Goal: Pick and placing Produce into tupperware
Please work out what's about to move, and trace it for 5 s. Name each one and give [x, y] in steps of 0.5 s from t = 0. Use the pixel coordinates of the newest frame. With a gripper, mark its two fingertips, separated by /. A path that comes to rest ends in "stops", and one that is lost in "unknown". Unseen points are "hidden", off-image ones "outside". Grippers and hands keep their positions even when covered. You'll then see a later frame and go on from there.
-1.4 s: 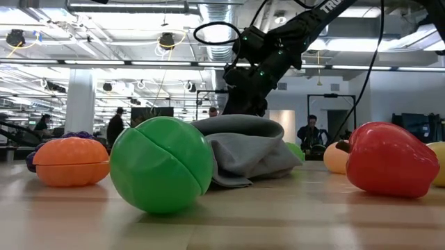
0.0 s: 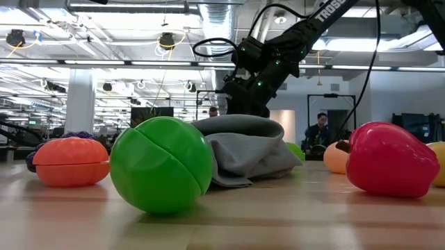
robot's right gripper: [223, 132]/[232, 137] [224, 133]/[236, 138] [223, 132]/[236, 137] [222, 131]/[234, 137] [219, 129]/[234, 138] [221, 116]/[234, 126] [254, 90]/[260, 100] [299, 96]/[295, 105] [302, 119]/[293, 124] [298, 141]/[287, 144] [293, 148]/[283, 150]

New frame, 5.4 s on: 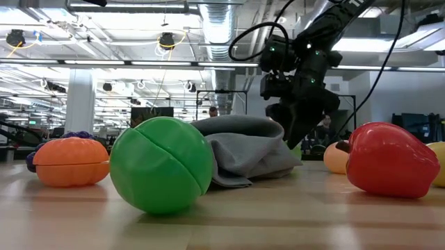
light green toy vegetable: [289, 153] [291, 153] [291, 153] [293, 153] [299, 154] [301, 154] [302, 150] [302, 129] [292, 109] [282, 88] [268, 84]
robot's right gripper: [290, 147]/[276, 148] [290, 150]/[276, 149] [293, 151]/[278, 150] [300, 157]/[285, 156] [299, 165]/[287, 164] [298, 165]/[290, 164] [302, 165]/[294, 165] [304, 132]/[298, 134] [296, 86]/[296, 92] [277, 69]/[279, 77] [255, 86]/[260, 93]

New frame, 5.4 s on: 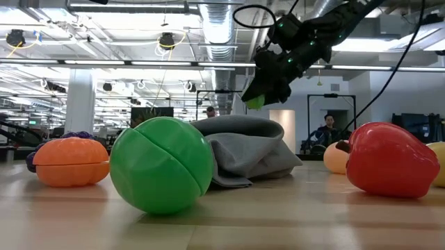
robot's right gripper: [243, 99]/[249, 107] [237, 100]/[244, 107] [236, 110]/[244, 117] [230, 125]/[240, 132] [238, 133]/[248, 139] [235, 131]/[245, 139] [230, 124]/[239, 133] [231, 123]/[239, 132] [231, 123]/[239, 132] [229, 122]/[241, 133] [236, 86]/[243, 98]

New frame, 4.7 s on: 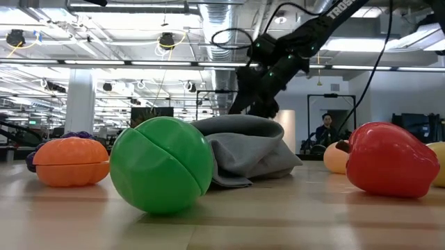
robot's left gripper: [107, 4]/outside [107, 4]/outside [98, 18]/[104, 12] [97, 43]/[104, 36] [75, 63]/[77, 52] [58, 96]/[52, 83] [73, 106]/[66, 93] [82, 116]/[78, 100] [92, 137]/[89, 122] [86, 140]/[77, 128] [93, 140]/[80, 131]
robot's right gripper: [231, 113]/[241, 125] [245, 74]/[251, 88] [264, 29]/[264, 47] [296, 15]/[293, 37] outside/[320, 17] outside/[333, 25] stops

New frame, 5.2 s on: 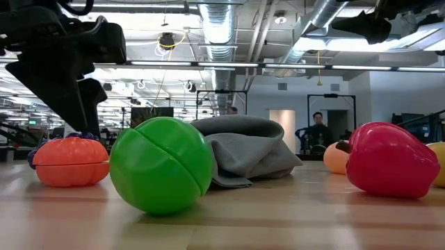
purple toy grapes: [66, 153] [66, 153] [66, 153] [66, 153] [66, 153] [71, 153] [77, 153] [88, 146] [119, 122] [149, 75] [170, 55]
robot's left gripper: [98, 140]/[83, 130] [96, 139]/[74, 125] [102, 141]/[84, 126] [102, 144]/[81, 129] [95, 173]/[70, 163] [92, 174]/[77, 169] [93, 174]/[81, 170] [103, 164]/[94, 161] [139, 133]/[135, 125] [167, 71]/[170, 60] [184, 63]/[190, 54]

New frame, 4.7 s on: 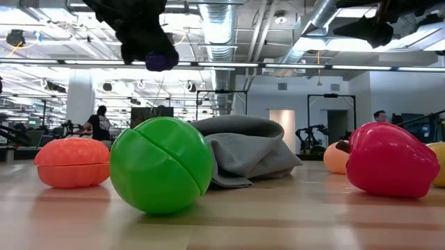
purple toy grapes: [161, 56] [176, 54] [194, 65] [210, 78] [214, 78] [214, 76] [220, 89] [225, 111] hidden hidden hidden
robot's left gripper: [173, 67]/[177, 58] [187, 62]/[194, 53] [200, 68]/[208, 60] [217, 83]/[226, 75] [216, 85]/[225, 77] [218, 80]/[227, 71] [233, 93]/[244, 86] [228, 123]/[240, 118] [222, 128]/[233, 124] stops

